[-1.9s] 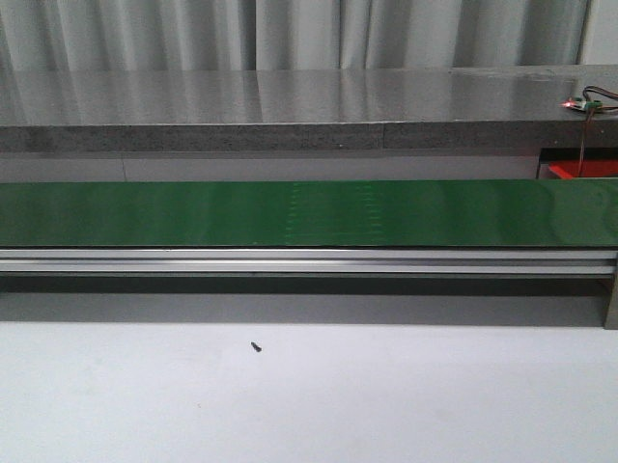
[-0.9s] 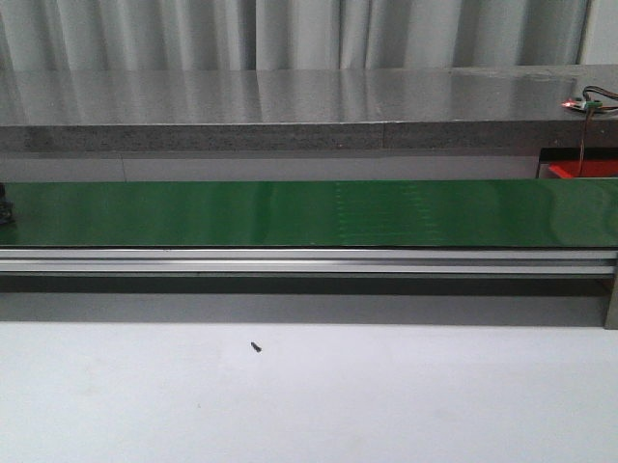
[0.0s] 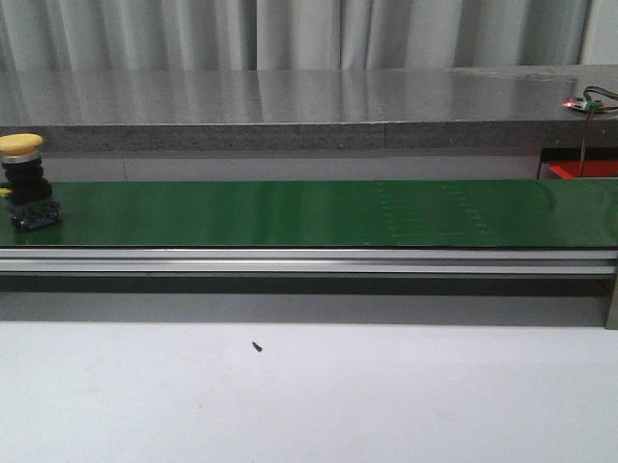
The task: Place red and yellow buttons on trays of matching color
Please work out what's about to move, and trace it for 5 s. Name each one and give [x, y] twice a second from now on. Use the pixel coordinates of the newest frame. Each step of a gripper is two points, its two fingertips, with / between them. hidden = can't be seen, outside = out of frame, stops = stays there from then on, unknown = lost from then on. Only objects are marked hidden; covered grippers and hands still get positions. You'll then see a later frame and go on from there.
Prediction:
yellow push button: [28, 183] [53, 183] [78, 183] [103, 183] [128, 183] [157, 183] [187, 183] [216, 183] [242, 183] [267, 182] [290, 182]
red push button: hidden hidden hidden hidden hidden hidden hidden [0, 201] [4, 188] [11, 175] [28, 173]

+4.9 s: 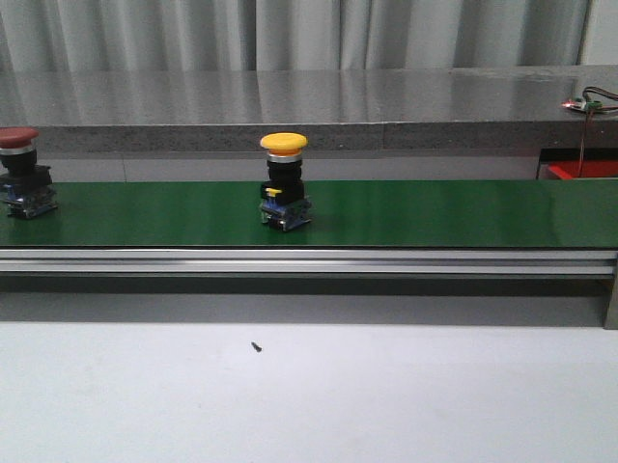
yellow push button: [285, 182] [311, 182] [339, 182] [368, 181] [398, 181] [429, 177] [452, 161] hidden hidden hidden hidden
red push button: [23, 174] [46, 173] [71, 173] [98, 173] [125, 173] [155, 173] [182, 173] [207, 172] [231, 172] [255, 172] [280, 172]
robot's right gripper: outside outside outside [446, 57]/[520, 67] [413, 104]/[491, 110] [403, 155]/[473, 158] [431, 148]/[471, 148] outside outside stops

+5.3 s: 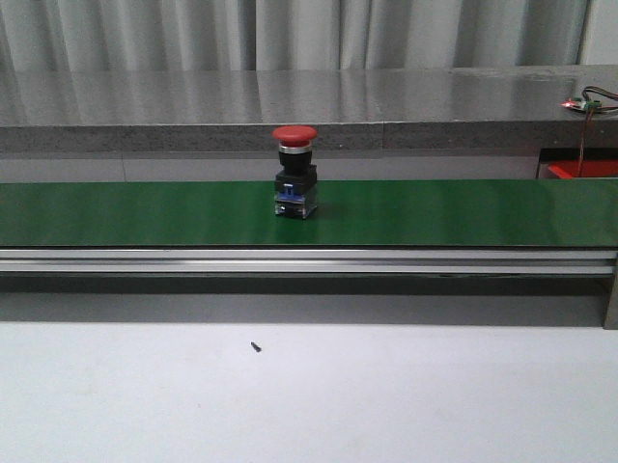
red push button: [295, 172] [321, 172] [347, 171] [374, 171] [400, 171] [426, 170] [452, 171] [463, 171] hidden hidden hidden
robot's right gripper: outside outside outside [524, 69]/[593, 70] [406, 88]/[471, 90] [413, 142]/[478, 143] [434, 179]/[492, 180] [451, 167]/[492, 166] [589, 76]/outside outside outside

